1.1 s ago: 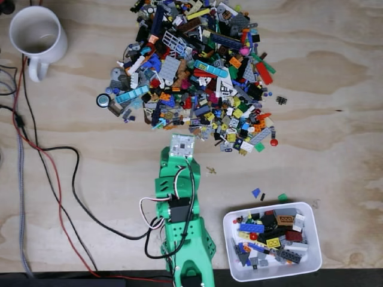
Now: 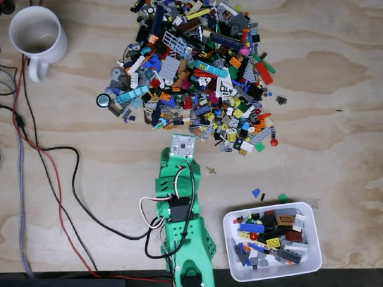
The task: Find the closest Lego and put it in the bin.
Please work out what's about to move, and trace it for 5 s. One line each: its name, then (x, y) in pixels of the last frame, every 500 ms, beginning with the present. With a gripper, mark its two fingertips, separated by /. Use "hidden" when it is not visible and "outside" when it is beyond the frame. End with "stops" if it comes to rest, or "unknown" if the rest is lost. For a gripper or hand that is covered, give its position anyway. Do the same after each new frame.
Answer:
dark gray and tan Lego piece: (116, 108) (116, 108) hidden hidden hidden hidden hidden hidden hidden hidden (272, 237)
small purple Lego piece: (125, 116) (125, 116) hidden hidden hidden hidden hidden (95, 120) (74, 119) (49, 118) (37, 118)
gripper: (173, 153)/(181, 155) (160, 154)/(168, 155) (137, 136)/(144, 140) (120, 119)/(126, 124) (125, 116)/(130, 120) (124, 114)/(124, 114) (123, 118)/(123, 118) (242, 157)/(243, 157) (270, 221)/(270, 222) (282, 230)/(281, 243) (223, 145)/(229, 152)

